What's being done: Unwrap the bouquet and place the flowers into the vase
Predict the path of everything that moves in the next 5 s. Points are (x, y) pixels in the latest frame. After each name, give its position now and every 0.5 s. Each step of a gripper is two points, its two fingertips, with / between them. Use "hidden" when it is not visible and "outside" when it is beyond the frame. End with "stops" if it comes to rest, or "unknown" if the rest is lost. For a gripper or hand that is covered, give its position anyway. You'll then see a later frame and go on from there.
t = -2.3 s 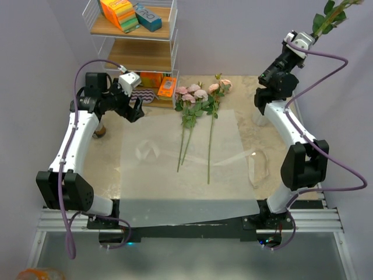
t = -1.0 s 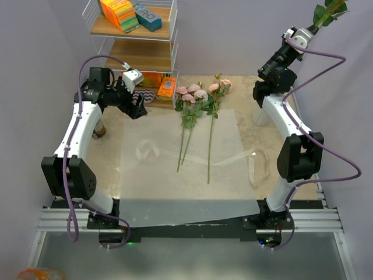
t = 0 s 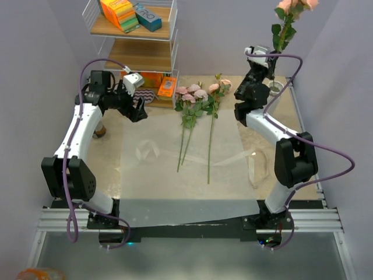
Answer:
peach rose stem with yellow bud: (282, 36) (297, 63) (306, 80) stops
peach rose stem with large blooms: (216, 117) (216, 117) (216, 117) (216, 117) (216, 117) (216, 117) (216, 117) (216, 117) (223, 108) (255, 43) (283, 35)
robot's left gripper: (135, 104)/(147, 116) (133, 107)/(146, 119) (131, 106)/(144, 119) (130, 105)/(143, 118) (125, 103)/(141, 116) (124, 103)/(140, 117) (123, 103)/(139, 117) (124, 104)/(139, 118) (123, 107)/(139, 120) (122, 105)/(138, 119) (128, 104)/(143, 117)
robot's right gripper: (278, 50)/(279, 51) (291, 54)/(307, 64) (294, 34)/(316, 52) (238, 52)/(265, 57) (200, 117)/(218, 117) (202, 114)/(215, 115) (209, 118)/(222, 119) (211, 118)/(213, 118) (217, 108)/(218, 108) (260, 27)/(260, 27) outside

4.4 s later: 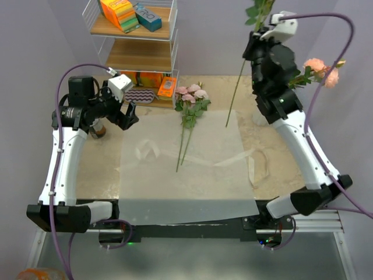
peach rose stem with large blooms: (252, 44) (280, 36) (308, 28) (317, 31) (313, 41) (308, 51) (307, 65) (305, 75) stops
robot's left gripper: (122, 105)/(138, 119) (127, 104)/(142, 117) (129, 102)/(143, 114) (128, 99)/(143, 112) (128, 100)/(142, 114) (128, 99)/(142, 114) (125, 98)/(140, 113) (124, 95)/(139, 110) (123, 95)/(139, 110) (123, 99)/(139, 114) (122, 102)/(138, 117)
robot's right gripper: (254, 32)/(254, 32) outside (328, 0)/(329, 0) (321, 8)/(321, 8) (318, 16)/(318, 16) (296, 33)/(316, 42) (270, 26)/(295, 34) (218, 59)/(241, 54) (194, 91)/(214, 88) (189, 118)/(204, 117) (194, 122)/(202, 122)

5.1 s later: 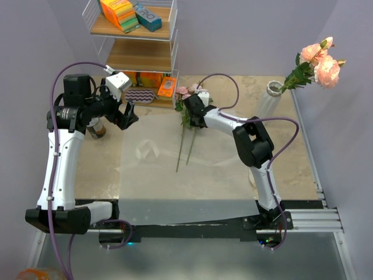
pale pink rose stem with white bud: (196, 116) (204, 111) (238, 66) (281, 24) (296, 26) (303, 29) (295, 31) (274, 30) (247, 25) (271, 30) (296, 36)
robot's left gripper: (122, 103)/(138, 117) (122, 103)/(138, 117) (122, 102)/(138, 117) (125, 103)/(140, 117) (128, 93)/(141, 108) (127, 94)/(140, 108) (128, 95)/(140, 108) (129, 95)/(140, 108) (128, 93)/(140, 106) (122, 91)/(136, 103) (131, 88)/(145, 100)
robot's right gripper: (197, 122)/(202, 122) (204, 117)/(204, 117) (223, 70)/(223, 70) (281, 20)/(281, 20) (292, 30)/(292, 30) (304, 33)/(304, 33) (291, 46)/(291, 46) (261, 47)/(261, 47) (242, 31)/(242, 31) (228, 40)/(228, 40) (275, 31)/(275, 31)

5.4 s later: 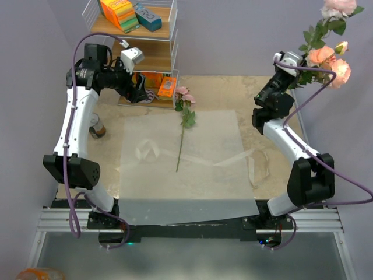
pale pink rose stem with white bud: (317, 41) (309, 43) (241, 82) (207, 79) (180, 79) (177, 73) (182, 68) (192, 61) (195, 63) (202, 64) (221, 60)
robot's left gripper: (134, 85)/(148, 97) (137, 86)/(151, 98) (134, 84)/(149, 97) (163, 99)/(174, 114) (179, 79)/(192, 94) (174, 78)/(189, 92) (176, 79)/(190, 93) (175, 77)/(190, 92) (177, 69)/(192, 85) (178, 69)/(193, 85) (175, 66)/(191, 81)
robot's right gripper: (306, 55)/(306, 55) (306, 37)/(307, 37) (233, 99)/(233, 99) (214, 105)/(214, 105) (181, 112)/(181, 112) (186, 100)/(186, 100) (193, 96)/(193, 96) (198, 92)/(198, 91) (188, 95)/(188, 95) (180, 96)/(181, 96) (189, 87)/(189, 87)

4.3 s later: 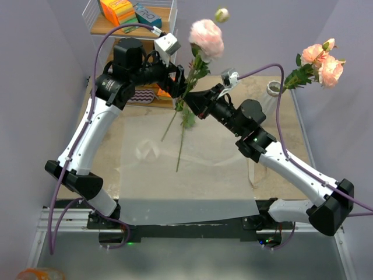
pale pink rose stem with white bud: (196, 65) (215, 61) (234, 48) (255, 36) (273, 34) (273, 40) (266, 53) (267, 64) (271, 66) stops
robot's left gripper: (178, 69)/(193, 85) (179, 68)/(193, 84) (104, 49)/(127, 50) (109, 64)/(130, 68) (115, 67)/(134, 73) (116, 68)/(134, 75) (114, 67)/(133, 75) (114, 69)/(133, 77) (114, 70)/(133, 78) (114, 69)/(132, 77) (110, 68)/(130, 78)
robot's right gripper: (182, 95)/(183, 94) (184, 94)/(184, 94) (214, 69)/(214, 69) (255, 52)/(255, 52) (279, 52)/(279, 52) (274, 60)/(274, 60) (269, 63)/(283, 68) (271, 61)/(285, 66) (211, 56)/(228, 50) (171, 111)/(189, 105) (179, 119)/(193, 119)

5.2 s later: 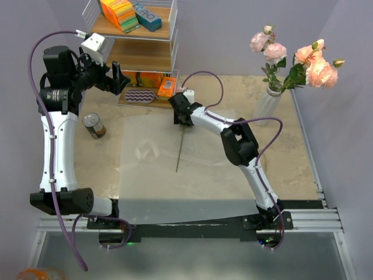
peach rose stem with large blooms: (301, 75) (301, 75) (301, 75) (301, 75) (301, 75) (301, 74) (302, 74) (302, 74) (302, 75) (302, 75) (313, 77)
deeper pink rose stem: (184, 120) (186, 122) (216, 97) (264, 55) (292, 29) (290, 31) (288, 33) (287, 33) (286, 32) (285, 32) (295, 55)
robot's left gripper: (110, 68)/(130, 79) (109, 68)/(129, 79) (109, 69)/(129, 79) (111, 71)/(131, 82) (114, 72)/(133, 82) (117, 73)/(134, 83) (120, 73)/(135, 82) (119, 69)/(135, 78) (117, 64)/(133, 75) stops
robot's right gripper: (181, 121)/(192, 121) (186, 120)/(187, 121) (195, 109)/(196, 109) (230, 31)/(230, 31) (302, 21)/(303, 21) (304, 31)/(304, 32) (289, 41)/(289, 41) (290, 21)/(290, 21) (281, 24)/(281, 25) (285, 35)/(285, 35) (295, 47)/(306, 51)

